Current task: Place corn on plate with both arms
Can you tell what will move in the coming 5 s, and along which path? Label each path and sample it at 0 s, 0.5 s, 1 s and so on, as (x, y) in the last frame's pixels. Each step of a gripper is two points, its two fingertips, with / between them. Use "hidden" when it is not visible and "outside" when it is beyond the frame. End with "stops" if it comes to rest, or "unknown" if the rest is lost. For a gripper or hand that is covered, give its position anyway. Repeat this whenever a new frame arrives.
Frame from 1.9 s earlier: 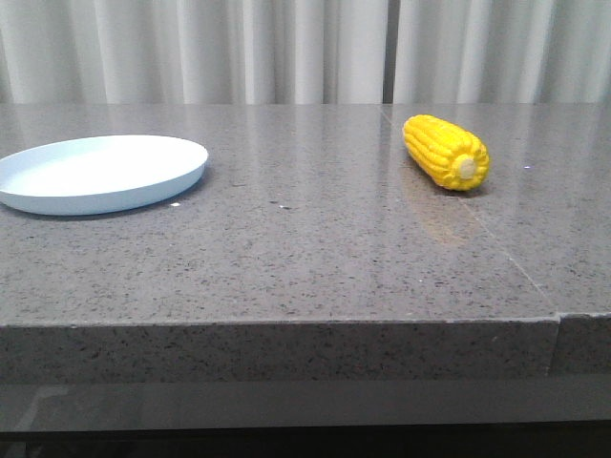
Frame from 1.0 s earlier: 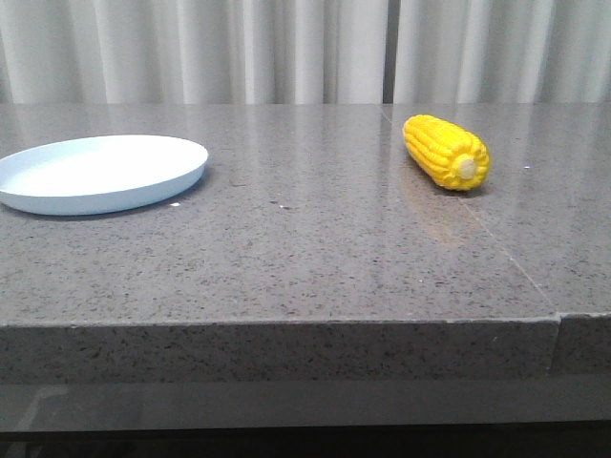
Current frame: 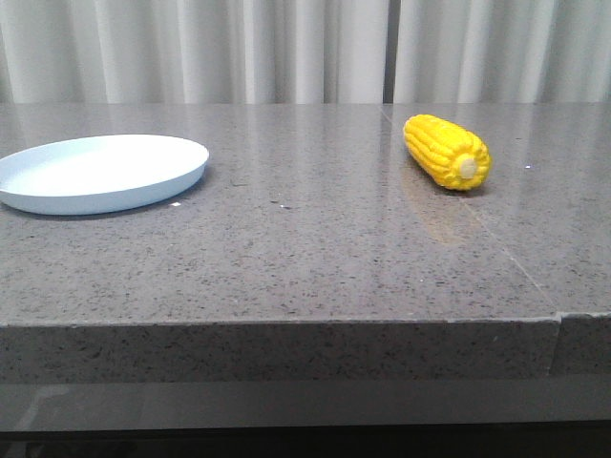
light blue plate: (99, 175) (99, 175) (99, 175) (99, 175) (99, 175) (107, 174) (166, 137) (244, 111) (273, 165) (275, 173) (275, 173)
left gripper: outside outside outside outside (55, 192)/(0, 194) (34, 189)/(5, 191) (78, 137)/(63, 138) (158, 96)/(144, 95) (172, 104)/(148, 108) (153, 55)/(116, 62) outside

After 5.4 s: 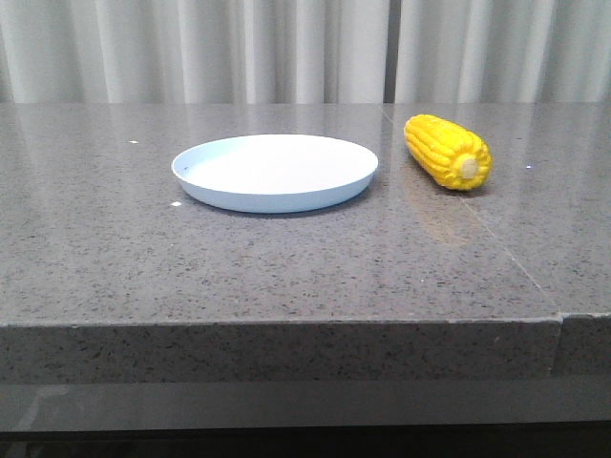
yellow corn cob: (447, 152) (447, 152) (447, 152) (448, 149) (452, 143) (454, 132) (359, 96) (276, 143) (260, 155) (249, 155) (247, 155)
right gripper: outside outside outside outside outside (424, 134)/(478, 128) (326, 89)/(383, 100) (244, 129)/(311, 155) (237, 134)/(315, 173) outside outside

